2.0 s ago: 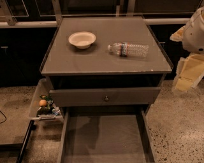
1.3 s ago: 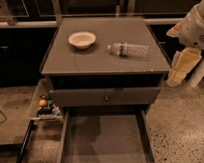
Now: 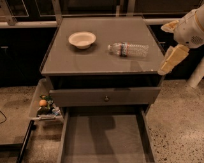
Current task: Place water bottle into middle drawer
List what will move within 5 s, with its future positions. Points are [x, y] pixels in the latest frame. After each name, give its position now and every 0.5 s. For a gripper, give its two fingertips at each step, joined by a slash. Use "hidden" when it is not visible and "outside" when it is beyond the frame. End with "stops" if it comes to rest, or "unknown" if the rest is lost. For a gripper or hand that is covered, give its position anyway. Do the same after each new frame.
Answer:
robot gripper with yellow fingers: [161, 28]/[161, 73] [154, 25]/[154, 66] [148, 23]/[148, 62] [145, 23]/[144, 61] [143, 25]/[142, 61] [141, 27]/[139, 61] [138, 29]/[135, 61] [134, 33]/[132, 61] [131, 39]/[130, 58] [129, 42]/[128, 56] [129, 42]/[128, 54]

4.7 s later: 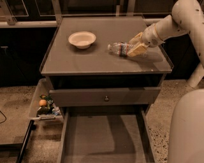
clear plastic water bottle: [128, 50] [128, 49] [128, 50] [130, 52] [134, 53] [137, 66] [141, 78] [142, 89] [141, 94] [139, 96] [133, 108]
robot gripper with yellow fingers: [129, 42]/[128, 55] [129, 42]/[128, 54] [129, 43]/[128, 55] [131, 45]/[130, 57] [135, 46]/[134, 59] [138, 58]/[138, 72] [142, 70]/[141, 85] [143, 81]/[143, 97] [142, 86]/[141, 101] [140, 88]/[139, 103] [134, 101]/[134, 115]

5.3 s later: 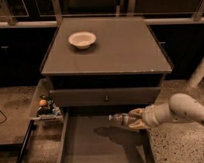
clear plastic water bottle: [127, 120] [124, 126] [122, 128] [118, 130] [115, 131] [112, 133] [112, 135] stops
robot gripper with yellow fingers: [129, 113]/[129, 126] [126, 119]/[126, 131] [123, 121]/[123, 133] [120, 124]/[119, 135] [116, 125]/[115, 136] [113, 126]/[112, 138] [113, 128]/[112, 140] [114, 124]/[113, 145] [117, 118]/[115, 150] [122, 116]/[119, 149] [130, 113]/[127, 149]

